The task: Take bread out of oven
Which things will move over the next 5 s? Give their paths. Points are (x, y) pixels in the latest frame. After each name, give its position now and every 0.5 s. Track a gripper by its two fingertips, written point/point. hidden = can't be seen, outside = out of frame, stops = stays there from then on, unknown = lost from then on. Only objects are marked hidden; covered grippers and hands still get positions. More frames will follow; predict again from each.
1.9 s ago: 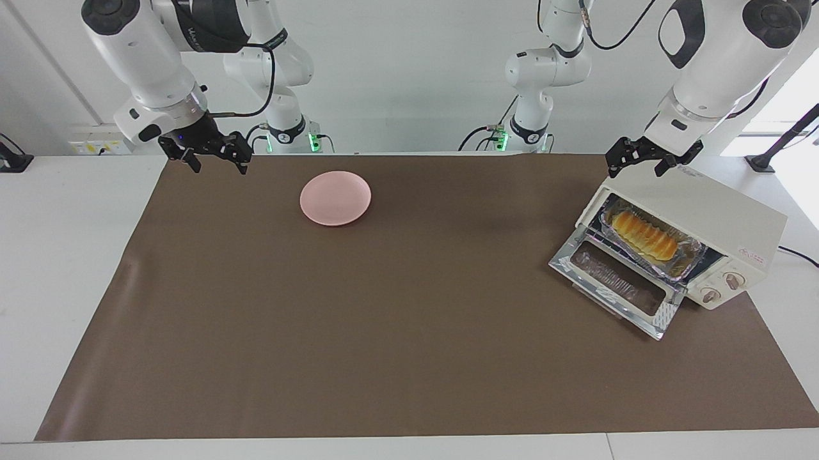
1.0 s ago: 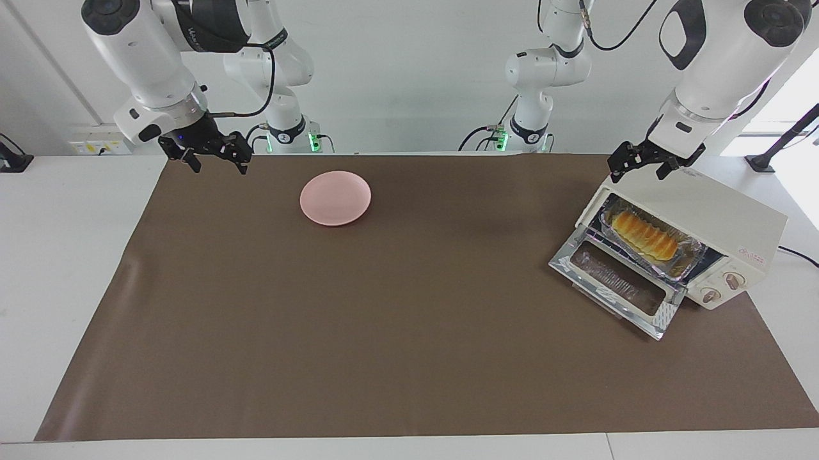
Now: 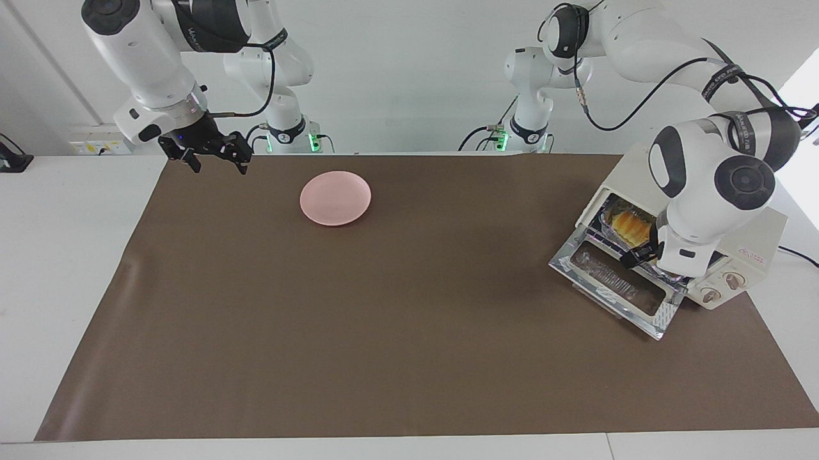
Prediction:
ridged yellow bread loaf: (644, 235) (644, 235) (644, 235) (644, 237) (574, 261) (510, 250) (476, 260) stops
foil tray: (648, 239) (648, 239) (648, 239) (648, 241) (579, 261) (512, 247) (475, 257) stops
robot's left gripper: (632, 264)/(670, 246) (620, 277)/(653, 259) (622, 268)/(639, 257) (630, 261)/(631, 261) (544, 267)/(545, 267) (459, 255)/(460, 255) (443, 264)/(462, 262) (513, 250)/(552, 240) (609, 193)/(650, 186) (613, 176)/(654, 172) (612, 165)/(653, 162)
robot's right gripper: (199, 169)/(242, 170) (199, 169)/(242, 170) (199, 169)/(242, 170) (199, 169)/(242, 170) (199, 169)/(242, 170) (199, 169)/(242, 170) (199, 169)/(242, 170) (199, 169)/(242, 170) (233, 172)/(277, 170) (386, 220)/(424, 219) (420, 248)/(453, 253)

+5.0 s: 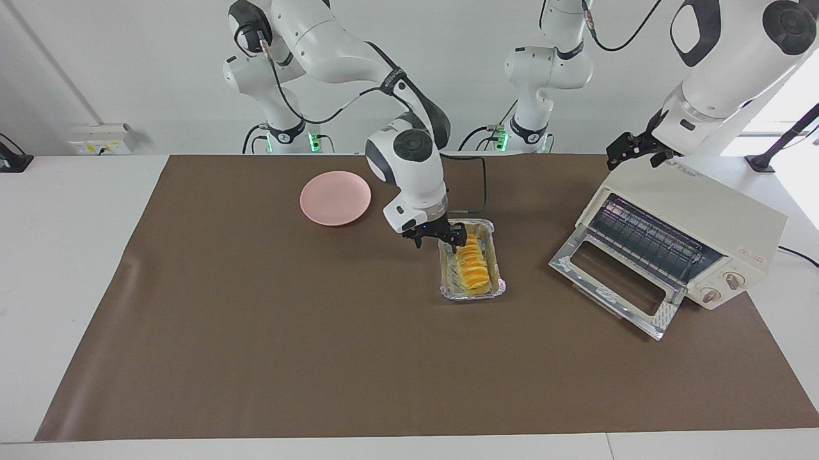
ridged yellow bread loaf: (471, 262) (471, 262) (465, 264) (422, 272) (347, 279) (322, 273) stops
foil tray: (470, 259) (470, 259) (463, 261) (421, 269) (343, 277) (316, 272) stops
robot's right gripper: (420, 249)/(453, 254) (423, 255)/(448, 259) (436, 259)/(436, 259) (409, 263)/(410, 263) (313, 278)/(314, 278) (288, 269)/(291, 269) (258, 252)/(291, 249) (215, 192)/(261, 189) (200, 175)/(246, 174) (197, 172)/(243, 171) (195, 171)/(240, 170)

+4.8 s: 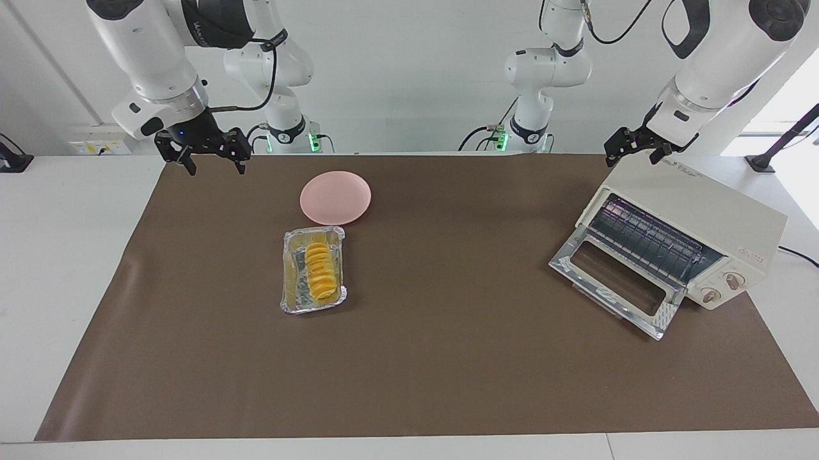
ridged yellow bread loaf: (320, 271) (320, 271) (320, 271) (320, 271) (320, 271) (319, 272) (315, 264) (316, 231) (325, 200) (331, 200) (334, 202)
robot's right gripper: (195, 171)/(240, 170) (196, 171)/(241, 170) (232, 197)/(276, 195) (286, 263)/(325, 260) (299, 265)/(330, 263) (304, 266)/(328, 264) (312, 262)/(317, 261) (315, 208)/(318, 208) (325, 177)/(328, 177) (329, 192)/(332, 192) (327, 192)/(346, 192)

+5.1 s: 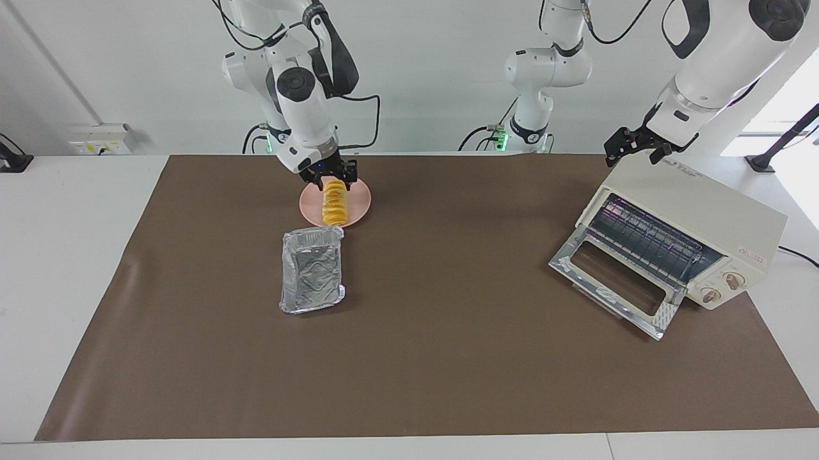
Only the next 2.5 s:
robot's right gripper: (322, 188)/(347, 188) (253, 175)/(294, 173) (202, 175)/(250, 174) (195, 175)/(242, 174) (186, 173)/(232, 174) (177, 171)/(222, 173)

